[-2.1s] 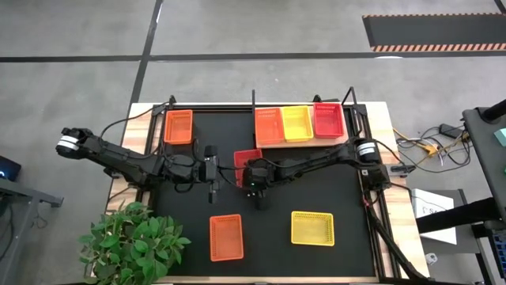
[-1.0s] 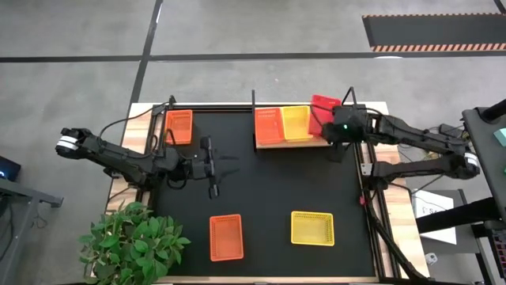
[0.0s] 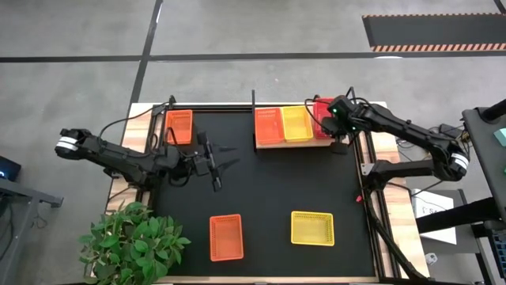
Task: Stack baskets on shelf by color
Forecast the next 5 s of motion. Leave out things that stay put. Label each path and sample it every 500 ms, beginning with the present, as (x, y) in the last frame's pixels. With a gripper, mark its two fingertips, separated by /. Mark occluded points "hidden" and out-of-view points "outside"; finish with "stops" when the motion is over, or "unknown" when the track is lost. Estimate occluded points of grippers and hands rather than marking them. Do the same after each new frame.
orange plastic basket: (179, 127) (179, 127) (179, 127) (179, 127) (179, 127) (179, 127) (179, 127) (180, 126) (190, 130) (213, 165) (230, 195)
left gripper: (237, 148)/(240, 159) (238, 144)/(240, 155) (238, 137)/(240, 148) (231, 123)/(235, 132) (214, 124)/(220, 132) (197, 126)/(205, 132) (187, 128)/(195, 133) (189, 132)/(194, 134) (195, 138)/(198, 140) (207, 175)/(209, 178) (216, 204)/(217, 207)
right gripper: (324, 128)/(325, 131) (324, 125)/(328, 134) (324, 126)/(327, 135) (317, 136)/(317, 145) (314, 139)/(315, 149) (312, 142)/(312, 152) (310, 144)/(311, 155) (310, 145)/(311, 155) (307, 148)/(308, 159) (296, 161)/(299, 171) (282, 172)/(286, 182)

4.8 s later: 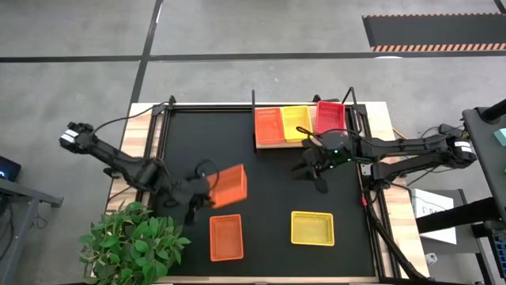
orange plastic basket: (227, 186) (236, 209) (235, 209) (235, 207) (234, 203) (249, 195) (274, 170) (298, 124) (283, 122) (272, 120) (271, 121)
left gripper: (213, 198)/(215, 201) (219, 212)/(220, 215) (218, 211)/(219, 214) (217, 207)/(217, 211) (219, 202)/(221, 209) (222, 194)/(221, 205) (225, 184)/(222, 197) (227, 173)/(225, 185) (228, 167)/(227, 179) (229, 164)/(229, 175) (229, 161)/(231, 174)
right gripper: (290, 169)/(294, 179) (269, 177)/(274, 188) (252, 196)/(260, 203) (246, 204)/(254, 209) (249, 204)/(253, 206) (261, 195)/(263, 197) (280, 173)/(281, 175) (300, 137)/(301, 140) (284, 134)/(285, 137) (272, 131)/(272, 134) (269, 129)/(273, 135)

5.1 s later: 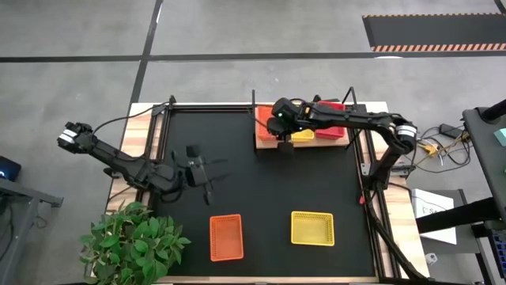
yellow plastic basket: (312, 228) (312, 228) (312, 228) (312, 228) (312, 228) (310, 228) (304, 220) (307, 185) (301, 134) (299, 123) (298, 123)
left gripper: (229, 160)/(232, 173) (238, 165)/(240, 177) (238, 153)/(240, 166) (243, 146)/(246, 159) (245, 142)/(248, 155) (246, 144)/(249, 156) (245, 149)/(248, 161) (246, 152)/(248, 164) stops
right gripper: (268, 128)/(274, 135) (301, 162)/(304, 172) (312, 199)/(318, 206) (323, 216)/(331, 224) (323, 224)/(330, 231) (323, 229)/(328, 233) (315, 228)/(318, 230) (311, 200)/(314, 202) (302, 148)/(305, 150) (298, 136)/(302, 137) (297, 134)/(300, 136)

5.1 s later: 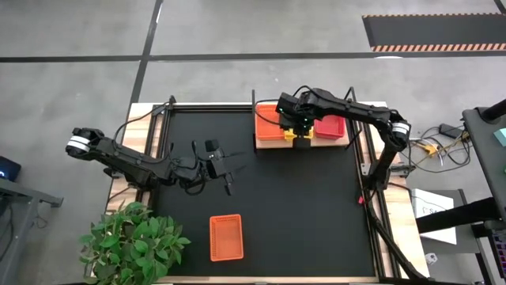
orange plastic basket: (226, 237) (226, 237) (226, 237) (226, 237) (226, 237) (226, 237) (226, 237) (226, 237) (226, 237) (231, 235) (239, 229)
left gripper: (245, 153)/(247, 165) (245, 153)/(247, 165) (246, 154)/(248, 167) (254, 191)/(254, 203) (241, 218)/(241, 230) (220, 235)/(222, 246) (222, 237)/(224, 249) (222, 237)/(226, 248) (223, 237)/(228, 246) (230, 231)/(236, 237) (238, 222)/(244, 228)
right gripper: (296, 134)/(300, 135) (293, 132)/(302, 135) (296, 135)/(304, 140) (293, 183)/(299, 190) (289, 201)/(293, 209) (283, 196)/(287, 204) (278, 182)/(281, 192) (277, 179)/(280, 188) (279, 178)/(282, 187) (287, 178)/(290, 187) (290, 182)/(294, 192)

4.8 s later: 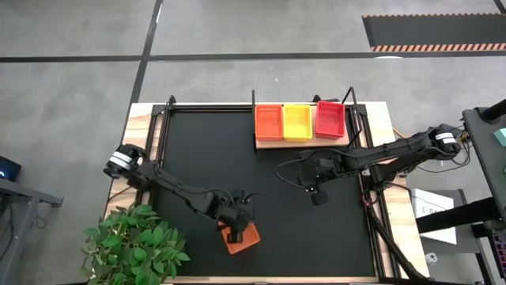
orange plastic basket: (238, 231) (240, 226) (240, 226) (240, 225) (240, 224) (239, 223) (248, 219) (271, 183) (281, 135) (277, 123) (270, 121)
left gripper: (236, 226)/(243, 232) (240, 215)/(246, 221) (247, 199)/(249, 210) (243, 172)/(244, 184) (238, 169)/(240, 180) stops
right gripper: (295, 177)/(298, 187) (284, 190)/(287, 199) (260, 211)/(264, 221) (250, 219)/(255, 230) (247, 226)/(252, 234) (247, 226)/(250, 230) (256, 222)/(258, 225) (276, 190)/(277, 194) (281, 147)/(282, 150) (276, 134)/(278, 138) (269, 130)/(272, 134)

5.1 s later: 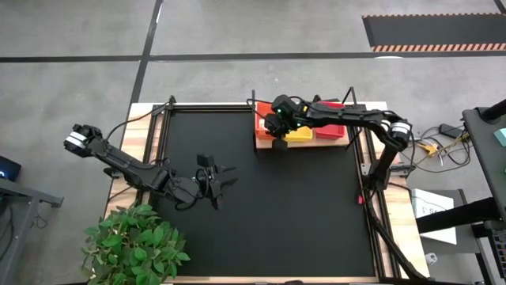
left gripper: (236, 168)/(239, 179) (235, 167)/(237, 178) (236, 167)/(237, 179) (232, 166)/(233, 178) (220, 158)/(221, 170) (217, 158)/(219, 169) (208, 158)/(210, 164) (206, 153)/(208, 155) (210, 159)/(211, 161) (211, 164)/(212, 166) (212, 168)/(212, 170)
right gripper: (267, 129)/(270, 134) (274, 134)/(278, 141) (285, 150)/(288, 160) (300, 160)/(302, 171) (308, 157)/(309, 167) (312, 161)/(312, 169) (320, 160)/(321, 165) (327, 158)/(327, 161) (324, 158)/(324, 161) stops

